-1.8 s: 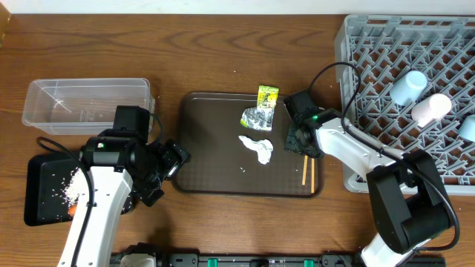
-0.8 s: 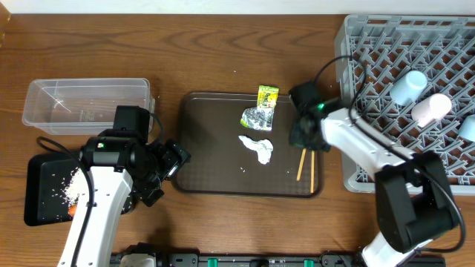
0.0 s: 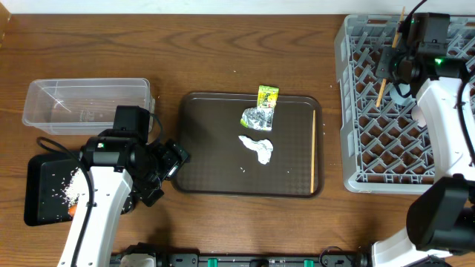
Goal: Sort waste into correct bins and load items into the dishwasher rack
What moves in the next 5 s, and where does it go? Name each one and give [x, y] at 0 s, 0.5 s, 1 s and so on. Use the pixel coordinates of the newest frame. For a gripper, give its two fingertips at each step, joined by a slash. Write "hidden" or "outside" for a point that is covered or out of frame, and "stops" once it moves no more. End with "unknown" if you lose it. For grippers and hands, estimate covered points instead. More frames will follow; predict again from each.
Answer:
wooden chopstick: [390, 56] [376, 59] [369, 64] [356, 76] stops
right gripper: [385, 65]/[391, 66] [373, 65]/[379, 66] [366, 66]/[377, 68] [345, 73]/[378, 78] [295, 107]/[335, 110] [253, 147]/[303, 142] [257, 151]/[303, 146] [256, 153]/[303, 148] [256, 153]/[303, 148] [256, 145]/[303, 142] [282, 138]/[323, 140]

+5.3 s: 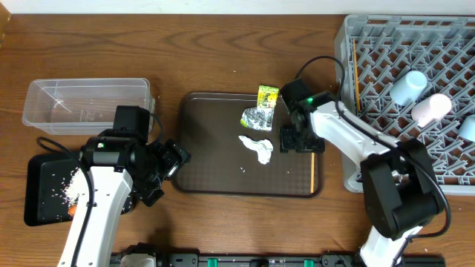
wooden chopstick: [313, 152] [313, 152] [304, 152] [301, 152] [331, 108] [369, 66] [366, 73] [356, 84] hidden hidden hidden
right gripper: [284, 145]/[322, 146] [288, 147]/[327, 147] [295, 147]/[310, 147] [299, 147]/[304, 147] [328, 103]/[334, 103] [365, 66]/[371, 67] [366, 63]/[383, 65] [340, 69]/[372, 72] [294, 85]/[340, 88] [271, 103]/[323, 103] [270, 118]/[322, 114]

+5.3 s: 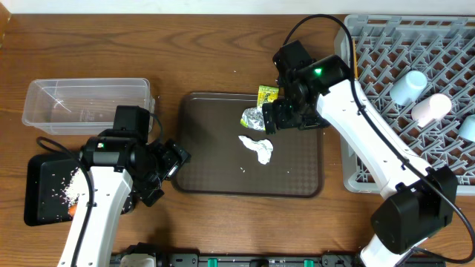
crumpled white tissue: [257, 149] [257, 149] [257, 149] [257, 149] [257, 149] [257, 149] [257, 149] [257, 149] [257, 149] [254, 150] [240, 150]
left gripper: [187, 156]/[157, 199] [187, 156]/[157, 199] [187, 156]/[157, 199] [187, 156]/[157, 199] [187, 156]/[157, 199] [191, 153]/[161, 196] [209, 141]/[182, 182] [252, 139]/[213, 168] [270, 140]/[237, 155] [256, 146]/[250, 151] [243, 145]/[237, 149]
right gripper: [269, 126]/[322, 121] [270, 121]/[321, 117] [287, 106]/[334, 105] [320, 93]/[367, 97] stops

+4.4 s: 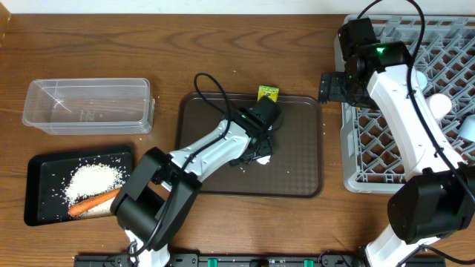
crumpled white tissue: [257, 150] [243, 150] [194, 123] hidden [122, 109] [120, 113] [120, 113] [120, 113] [120, 113] hidden hidden
yellow and silver foil wrapper: [260, 109] [260, 109] [260, 109] [260, 109] [260, 109] [260, 109] [260, 109] [260, 109] [265, 110] [193, 59] [136, 65]
left gripper: [259, 147]/[253, 151] [246, 145]/[240, 149] [193, 118]/[188, 124] [142, 102]/[137, 107] [131, 88]/[107, 117] [169, 85]/[134, 122] [253, 108]/[221, 129] [260, 117]/[233, 130] [254, 120]/[245, 125] [180, 78]/[175, 82] [132, 85]/[127, 90]

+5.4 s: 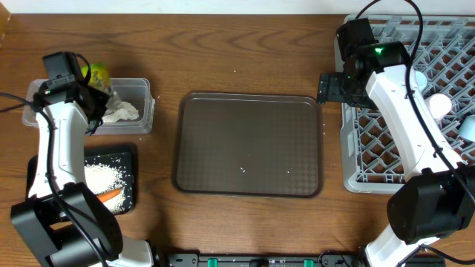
yellow and silver foil wrapper: [98, 84] [98, 95] [99, 105] [99, 110] stops
left gripper: [102, 102]/[96, 108] [113, 109]/[97, 135] [123, 116]/[98, 163] [133, 130]/[102, 186] [136, 137]/[104, 194] [137, 137]/[104, 194] [143, 142]/[110, 199] [152, 148]/[118, 205] [160, 153]/[124, 211] [164, 162]/[126, 222] [162, 171]/[132, 228]

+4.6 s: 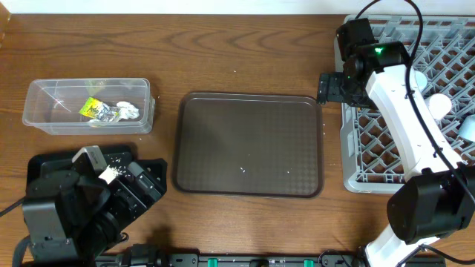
left gripper: [163, 165]/[125, 226] [162, 173]/[134, 228] [153, 178]/[138, 226] [154, 159]/[163, 196] [159, 154]/[168, 190] [164, 150]/[174, 184] stops

